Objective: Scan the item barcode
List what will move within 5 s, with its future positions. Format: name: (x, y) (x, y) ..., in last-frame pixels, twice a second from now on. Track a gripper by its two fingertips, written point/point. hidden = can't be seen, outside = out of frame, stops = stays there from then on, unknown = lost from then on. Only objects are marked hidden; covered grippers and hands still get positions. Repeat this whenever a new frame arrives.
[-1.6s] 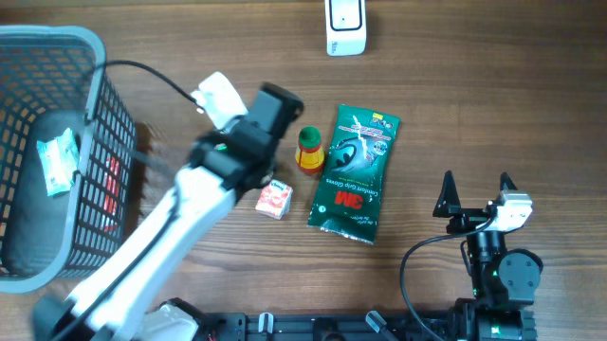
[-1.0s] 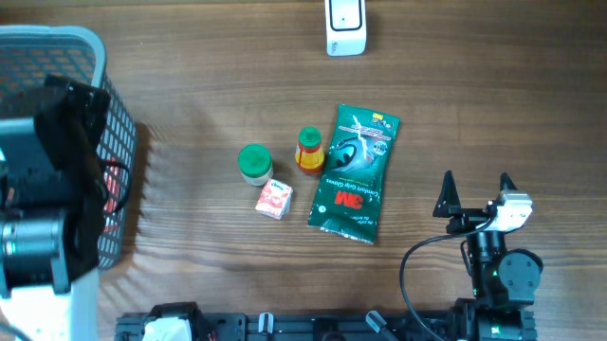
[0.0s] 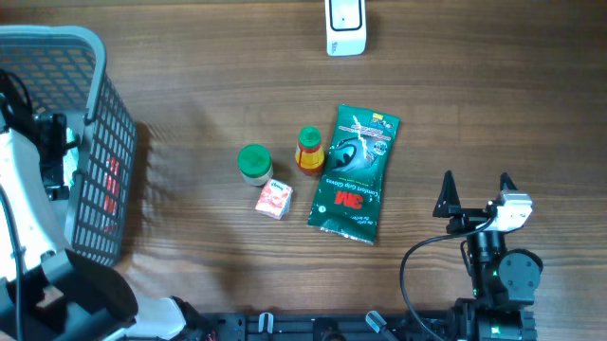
light teal wipes packet: (58, 163) (59, 162) (60, 162) (61, 161) (44, 146) (28, 131) (102, 111) (229, 155) (307, 202) (325, 210) (323, 211)
robot's left gripper: (57, 192)/(57, 141) (52, 185)/(58, 138) (37, 165)/(61, 131) (55, 157)/(73, 140) (66, 153)/(66, 153) outside (58, 64)/(58, 64) (229, 146)/(229, 146) (308, 198)/(308, 198) (318, 203)/(343, 194) (311, 168)/(359, 156)

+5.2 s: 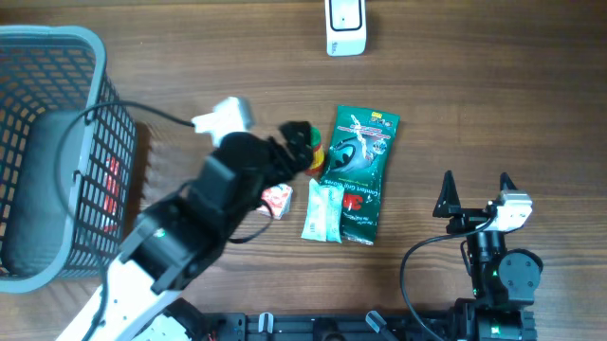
red Nescafe sachet: (111, 194) (111, 194) (111, 194) (111, 194) (111, 194) (110, 196) (79, 179) (41, 157) (112, 117) hidden (303, 229)
robot's left gripper: (261, 146)/(306, 125) (147, 89)/(183, 51) (73, 83)/(104, 36) outside (67, 200)/(57, 152) (109, 190)/(102, 148) (114, 182)/(114, 181) (48, 134)/(48, 134) (115, 105)/(115, 104) (293, 176)/(293, 176) (303, 218)/(328, 178)

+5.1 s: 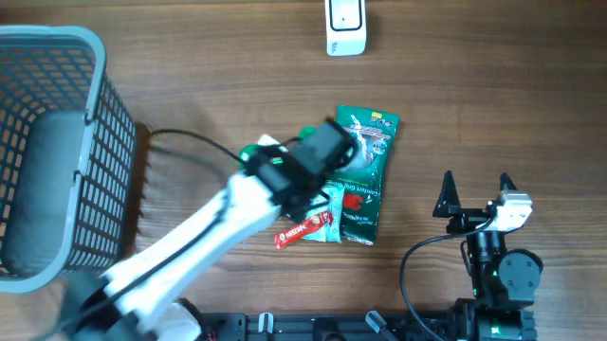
robot's left gripper: (298, 202)/(325, 160) (224, 142)/(247, 95) (70, 63)/(116, 8) (0, 76)/(75, 18) outside outside outside outside/(42, 298) (47, 213)/(89, 196) (122, 189)/(163, 181) (141, 195)/(181, 185)
robot's right gripper: (448, 172)/(500, 173) (448, 172)/(500, 173) (448, 172)/(500, 173) (448, 172)/(500, 173) (448, 172)/(500, 173) (448, 172)/(500, 173) (425, 180)/(450, 178) (397, 206)/(410, 201) (426, 160)/(451, 191) (358, 141)/(376, 183) (316, 97)/(344, 141)

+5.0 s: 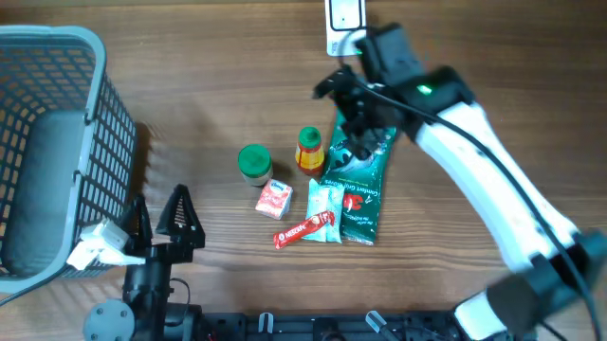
red sauce bottle with green cap: (309, 152) (309, 152) (311, 152) (315, 153) (320, 152) (323, 152) (323, 152) (323, 152) (334, 159) (340, 160) (316, 141)
green 3M gloves pack: (356, 174) (356, 174) (357, 175) (360, 179) (363, 184) (365, 188) (365, 188) (365, 188) (374, 193) (379, 197) (382, 196)
robot's right gripper: (316, 97)/(344, 141) (296, 118)/(324, 157) (298, 138)/(314, 165) (302, 142)/(320, 153) (319, 157)/(340, 155) (306, 147)/(354, 142) (299, 128)/(349, 131) (304, 125)/(350, 125) (312, 143)/(344, 140) (315, 143)/(342, 141) (287, 118)/(314, 117)

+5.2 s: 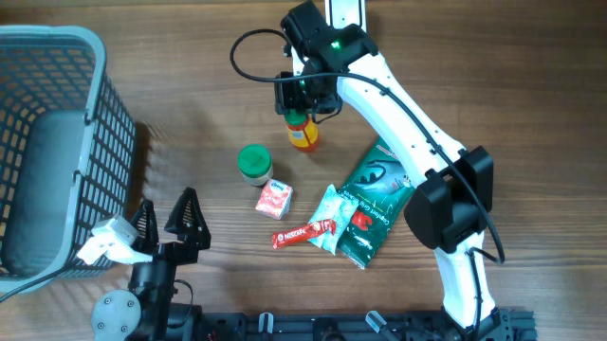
red sauce bottle with green cap: (302, 130) (297, 134) (296, 134) (296, 134) (293, 137) (292, 141) (300, 148) (308, 156) (339, 169) (366, 179) (383, 131)
robot's right gripper: (276, 106)/(302, 106) (275, 108)/(300, 108) (283, 87)/(327, 97) (342, 112)/(366, 149) (314, 116)/(335, 157) (296, 120)/(319, 159) (273, 135)/(295, 169) (283, 147)/(298, 167) (338, 172)/(356, 193) (348, 186)/(371, 203) (405, 106)/(417, 135)

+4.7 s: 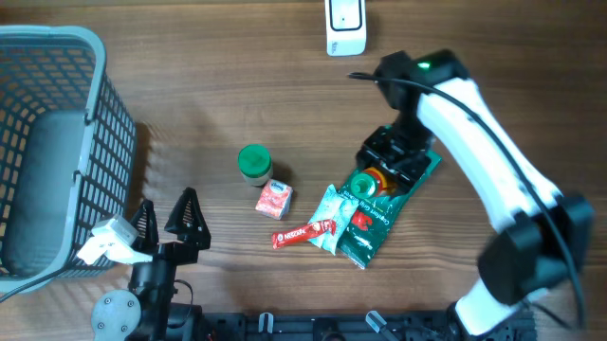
red sauce bottle with green cap: (374, 182) (389, 98) (373, 17) (347, 3) (495, 16) (601, 130) (603, 135) stops
robot's right gripper: (366, 178)/(390, 197) (404, 72)/(411, 102) outside/(389, 15) outside outside/(541, 18) outside outside (415, 82)/(462, 108) (326, 189)/(373, 169) (323, 210)/(361, 220) (331, 210)/(354, 224)

